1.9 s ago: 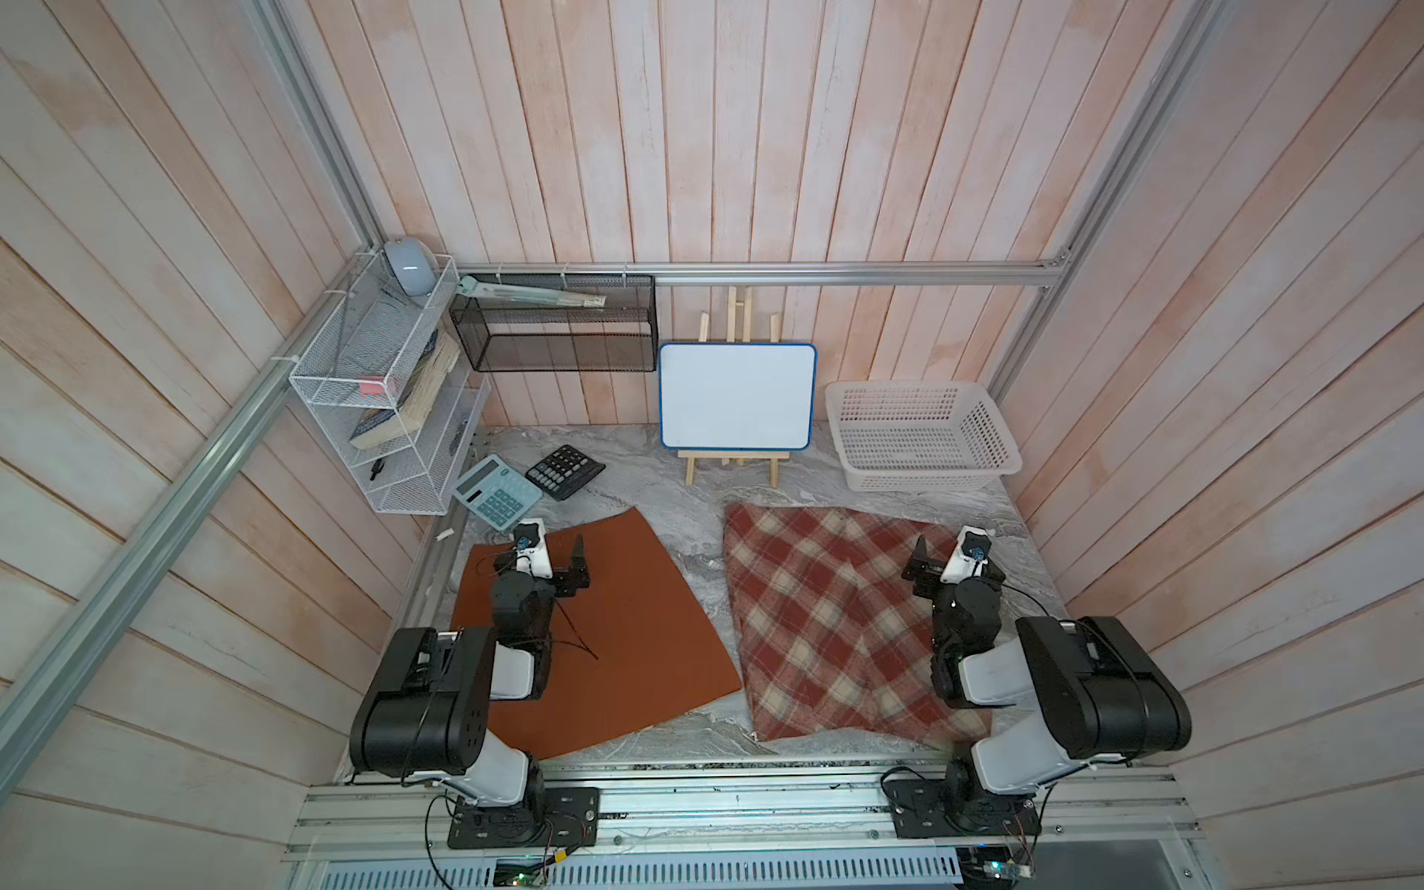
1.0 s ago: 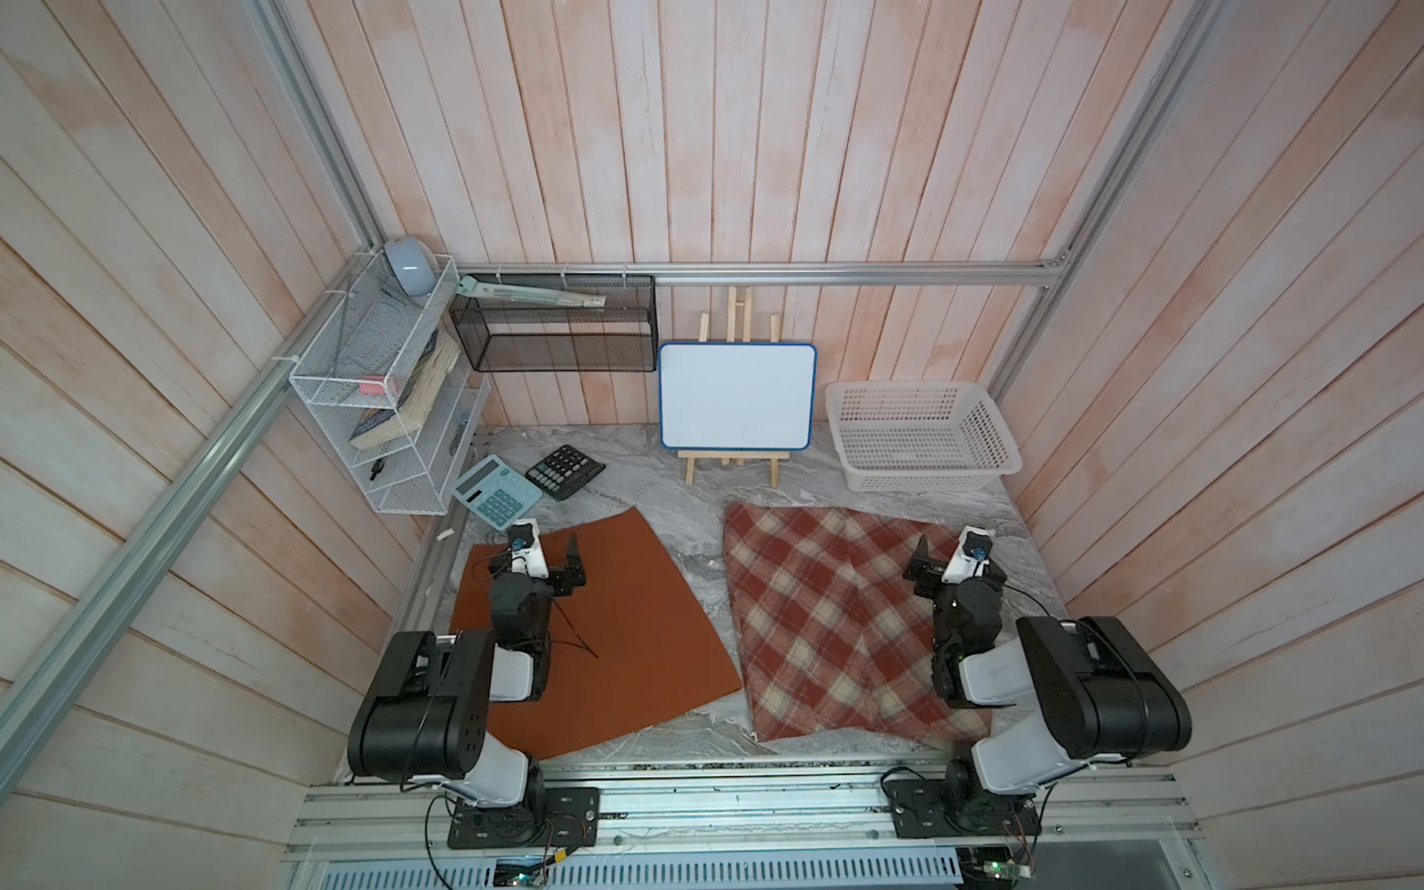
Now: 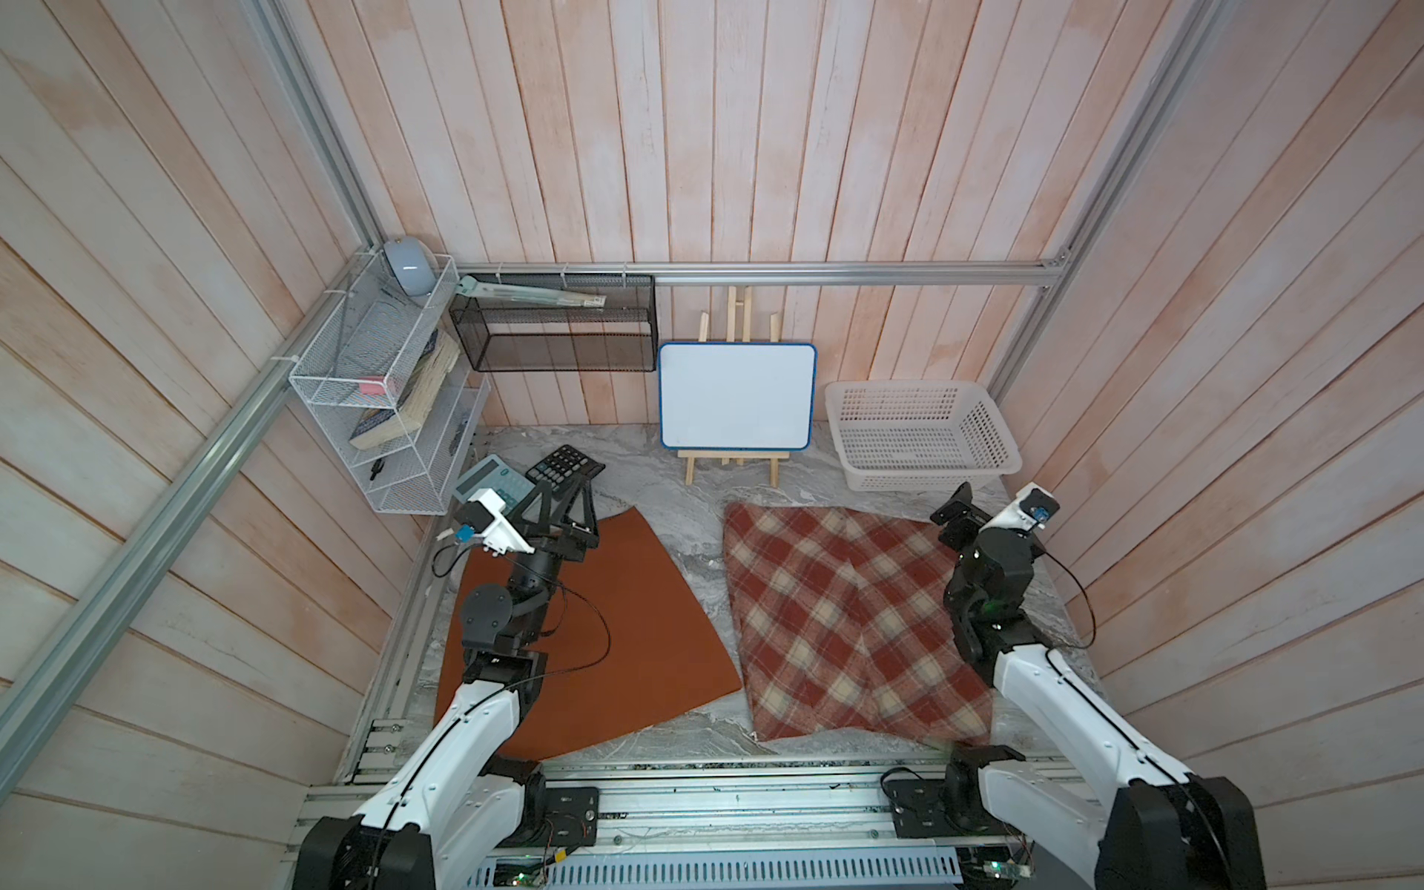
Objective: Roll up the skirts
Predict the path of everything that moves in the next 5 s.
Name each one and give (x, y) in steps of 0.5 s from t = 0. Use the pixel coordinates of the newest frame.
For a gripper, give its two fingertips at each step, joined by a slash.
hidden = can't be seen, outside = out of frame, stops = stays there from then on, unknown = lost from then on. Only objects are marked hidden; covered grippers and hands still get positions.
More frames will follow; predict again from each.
red plaid skirt: (857, 623) (857, 623) (857, 623) (857, 623) (856, 621) (833, 617) (783, 609) (769, 605) stops
robot's left gripper: (545, 482)/(585, 479) (639, 506)/(639, 506) (688, 626)/(688, 626) (661, 619)/(661, 619) (661, 619)/(661, 619) (666, 613)/(666, 613) (596, 570)/(596, 570) (681, 640)/(695, 634) (752, 755)/(779, 755) (769, 732)/(797, 733) (768, 744)/(777, 744)
robot's right gripper: (966, 486)/(1018, 519) (906, 519)/(907, 520) (740, 631)/(756, 625) (743, 667)/(764, 661) (756, 673)/(757, 673) (735, 615)/(736, 615) (646, 560)/(654, 560) (783, 530)/(804, 535) (911, 584)/(939, 602) (912, 602)/(939, 620) (915, 603)/(941, 621)

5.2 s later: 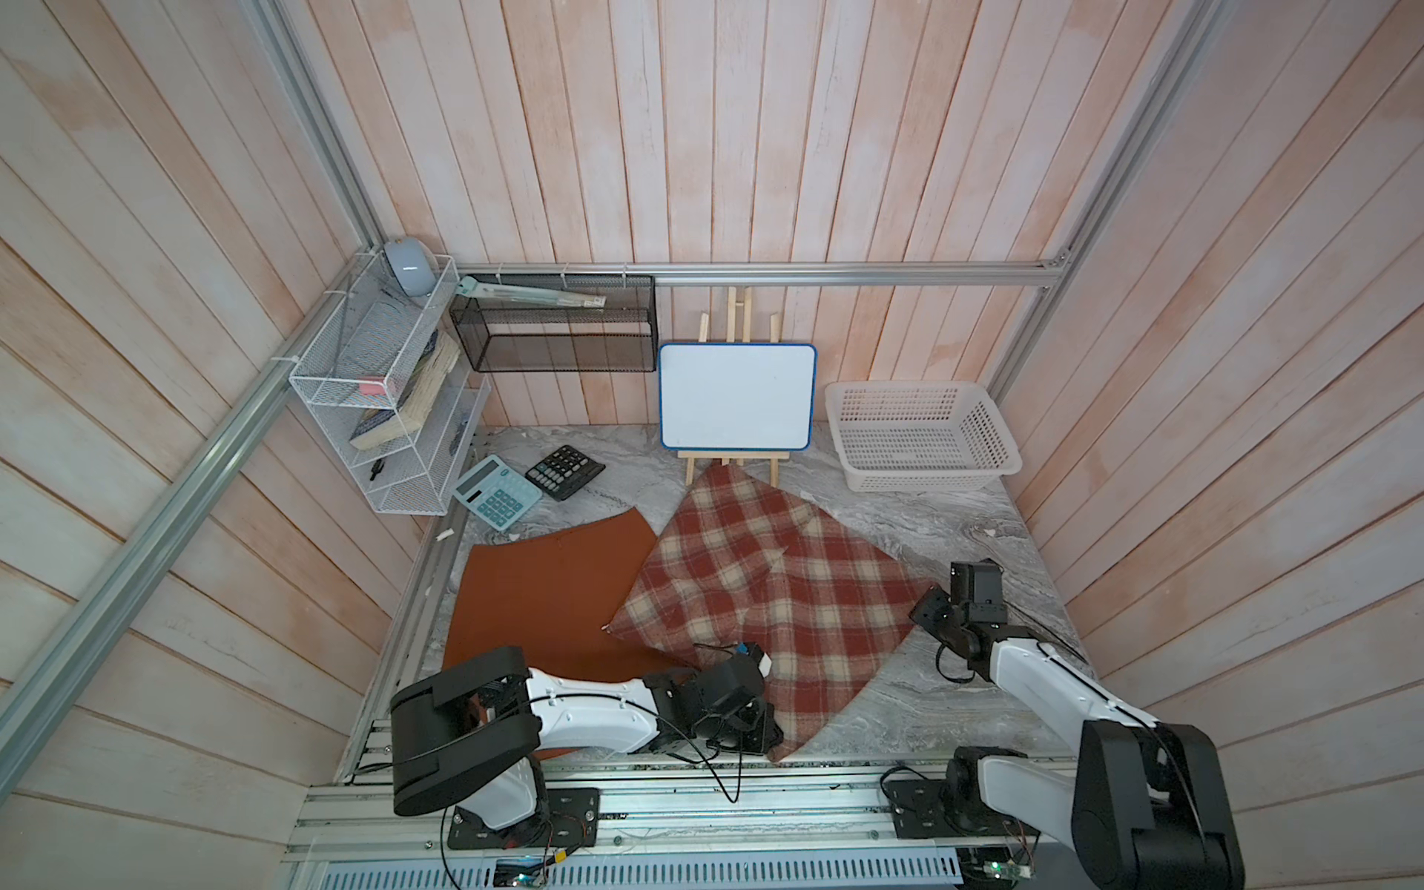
red plaid skirt: (770, 605) (770, 605) (768, 603) (756, 605) (745, 590) (734, 576) stops
robot's left gripper: (777, 740)/(782, 740) (784, 737)/(785, 737) (756, 734)/(757, 734) (727, 738)/(728, 738) (682, 666)/(683, 665) (645, 638)/(646, 637) (617, 625)/(621, 620) (606, 608)/(640, 582) (644, 657)/(677, 629) (637, 651)/(669, 621) (634, 644)/(667, 614)
robot's right gripper: (920, 603)/(946, 623) (921, 604)/(923, 605) (930, 601)/(931, 601) (922, 596)/(923, 597) (867, 526)/(868, 526) (798, 477)/(799, 477) (752, 470)/(757, 471) (749, 491)/(763, 491) (822, 550)/(847, 555) (818, 548)/(842, 556) (819, 548)/(820, 548)

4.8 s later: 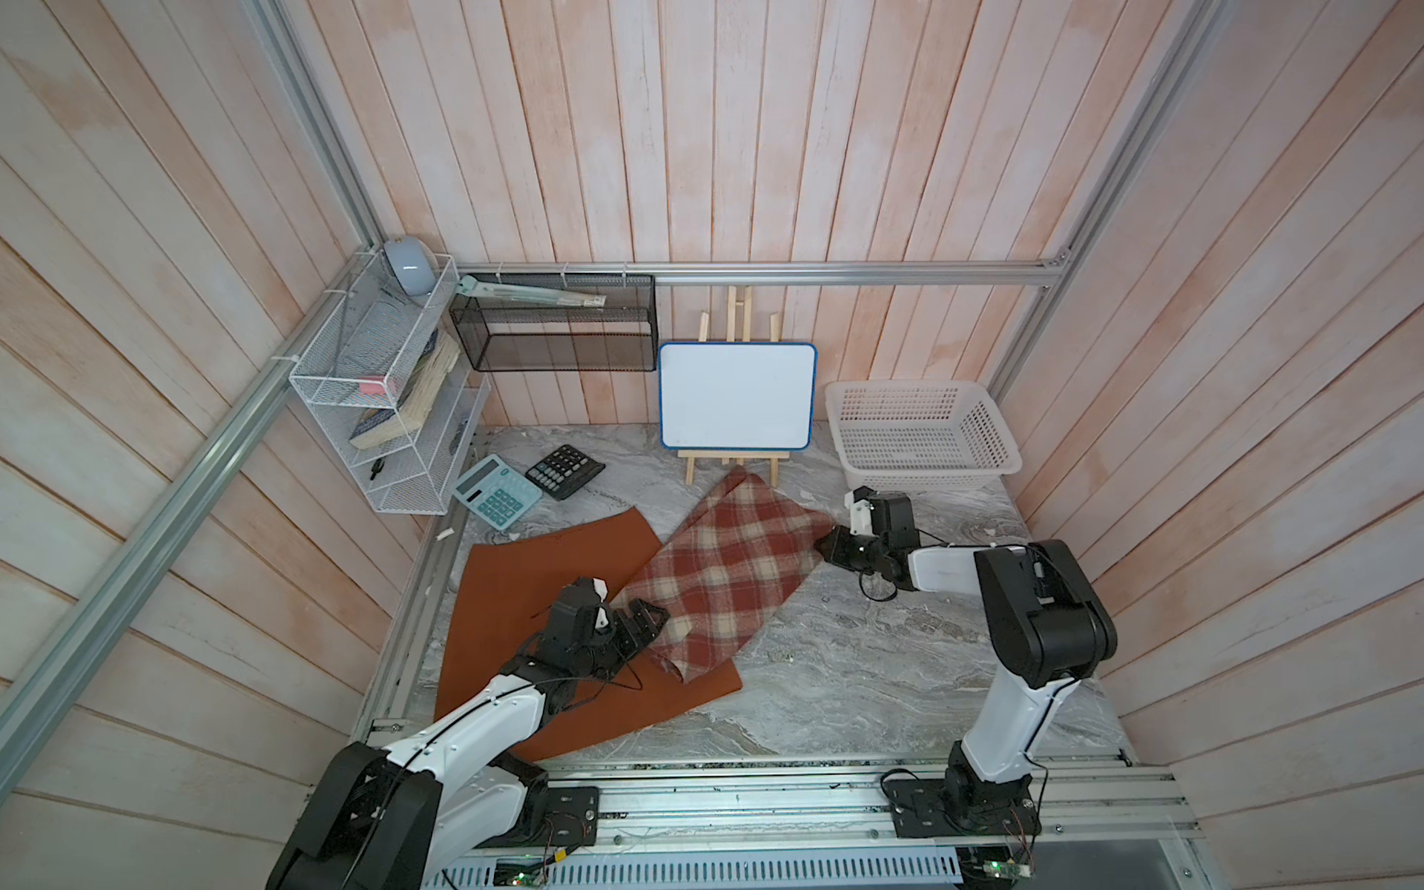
red plaid skirt: (725, 572) (734, 576) (758, 592) (783, 609) (790, 613) stops
robot's left gripper: (635, 646)/(667, 616) (633, 638)/(667, 611) (634, 630)/(670, 606) (643, 594)/(655, 586) (641, 606)/(647, 600) (646, 643)/(661, 614) (654, 641)/(669, 615) (662, 628)/(680, 607) (680, 622)/(693, 609) (680, 620)/(683, 617) (687, 609)/(690, 607)
robot's right gripper: (814, 545)/(820, 547) (837, 542)/(839, 543) (900, 618)/(909, 625) (887, 615)/(903, 625) (816, 601)/(817, 601) (706, 590)/(707, 590) (707, 609)/(708, 609) stops

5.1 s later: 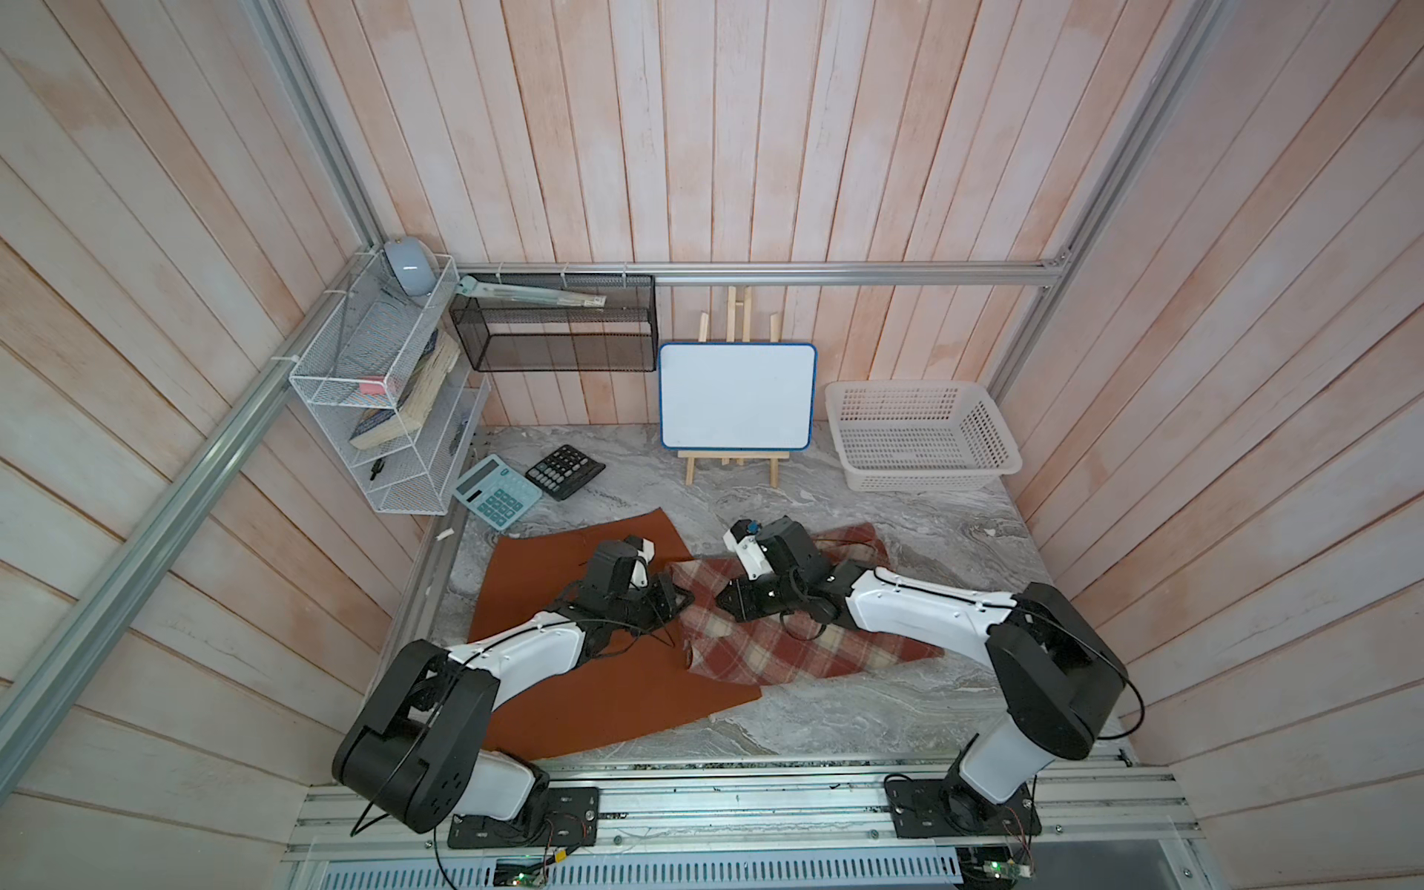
red plaid skirt: (797, 610) (799, 610) (810, 610) (812, 610) (820, 610) stops
robot's left gripper: (690, 601)/(692, 599) (694, 600)/(697, 598) (722, 595)/(725, 594) (724, 588)/(727, 586) (753, 587)/(756, 586) (769, 596)/(783, 590) (770, 584)/(809, 570) (776, 578)/(817, 563) (770, 581)/(812, 565) (763, 566)/(807, 557) (740, 560)/(782, 551)
robot's right gripper: (715, 603)/(719, 602) (732, 618)/(733, 618) (736, 620)/(737, 620) (794, 602)/(795, 602) (787, 608)/(787, 608) (787, 613)/(790, 613) (807, 608)/(814, 609) (786, 607)/(787, 607) stops

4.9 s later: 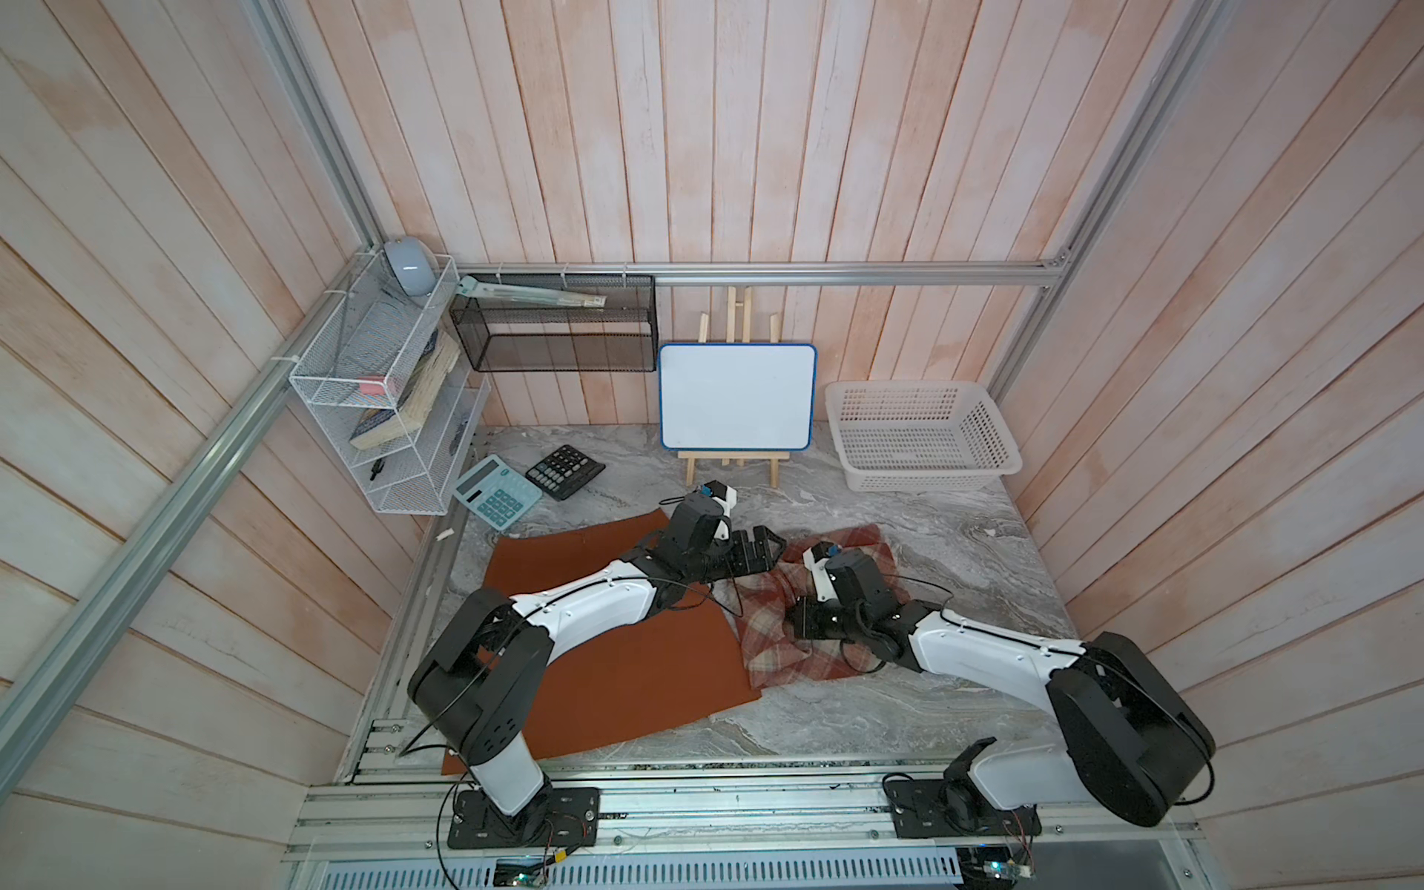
red plaid skirt: (825, 610) (825, 610) (828, 610) (830, 610) (830, 610) (830, 610) (830, 610) (830, 610) (828, 610) (810, 613) (791, 613)
robot's left gripper: (743, 554)/(785, 545) (723, 591)/(764, 579) (747, 572)/(771, 556) (754, 564)/(778, 549) (750, 562)/(777, 547) (748, 553)/(777, 537) (742, 588)/(772, 576) (735, 622)/(763, 610) (758, 613)/(759, 613) (751, 604)/(753, 604) (721, 606)/(724, 606)
robot's right gripper: (787, 614)/(788, 614) (788, 616)/(789, 616) (788, 617)/(789, 617) (791, 620)/(792, 620) (789, 582)/(789, 582) (790, 590)/(791, 590) (792, 593)/(792, 593) (791, 595)/(792, 595) (790, 595)/(791, 596) (806, 572)/(807, 572) (773, 601)/(774, 601)

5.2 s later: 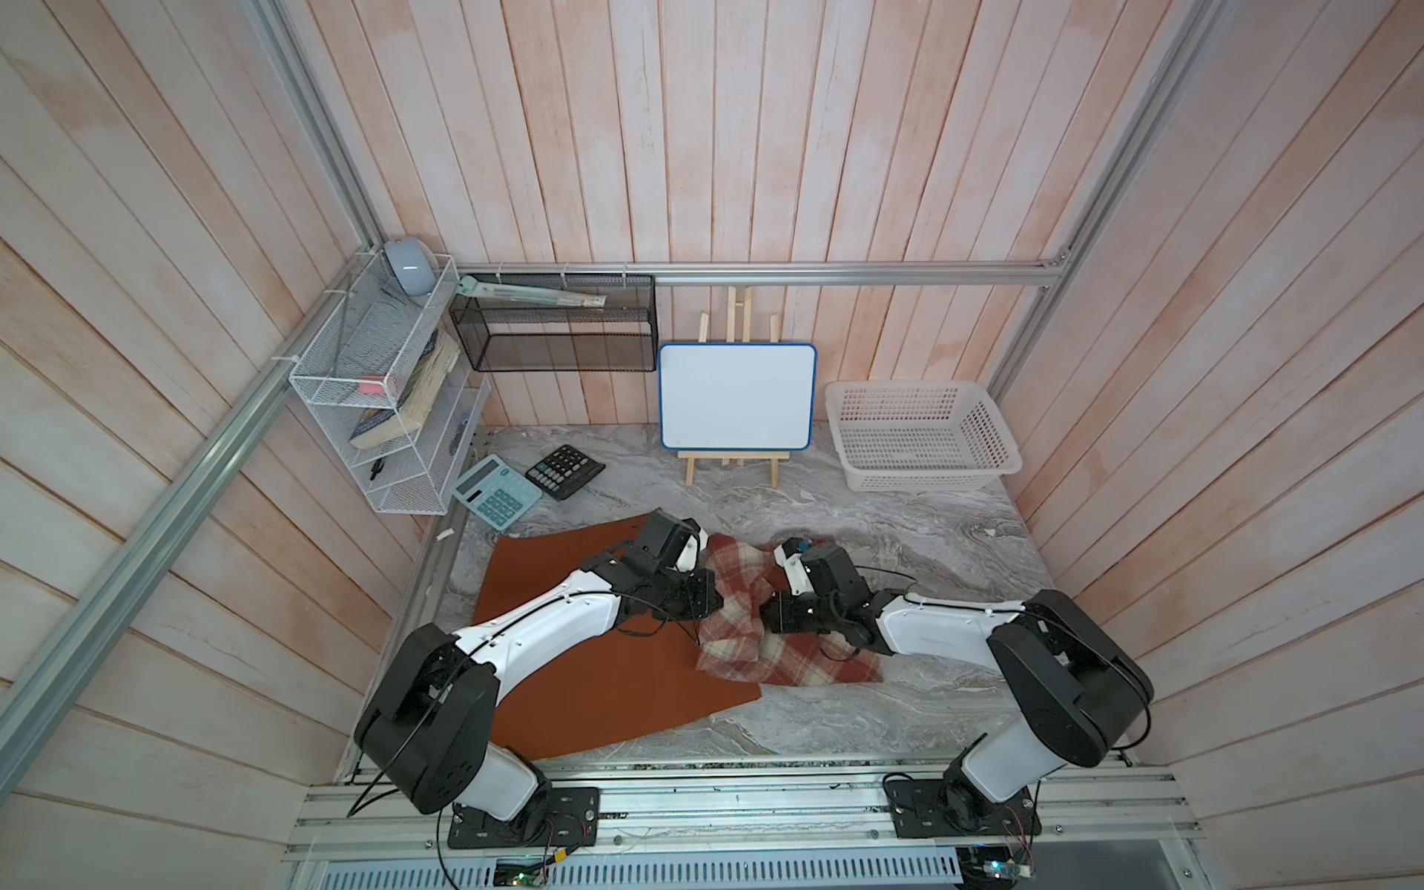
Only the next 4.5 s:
robot's left gripper: (718, 604)/(721, 604) (724, 597)/(727, 596) (706, 593)/(709, 593) (738, 576)/(741, 576) (767, 583)/(771, 583) (790, 588)/(802, 589) (796, 590)/(815, 590) (795, 594)/(846, 590) (797, 582)/(845, 573) (791, 583)/(831, 567)
robot's right gripper: (761, 611)/(762, 611) (751, 612)/(752, 612) (802, 596)/(802, 596) (803, 618)/(804, 618) (800, 620)/(800, 620) (801, 622)/(802, 622) (821, 602)/(826, 602) (846, 605)/(847, 605) (838, 580)/(839, 580) (809, 567)/(810, 567)

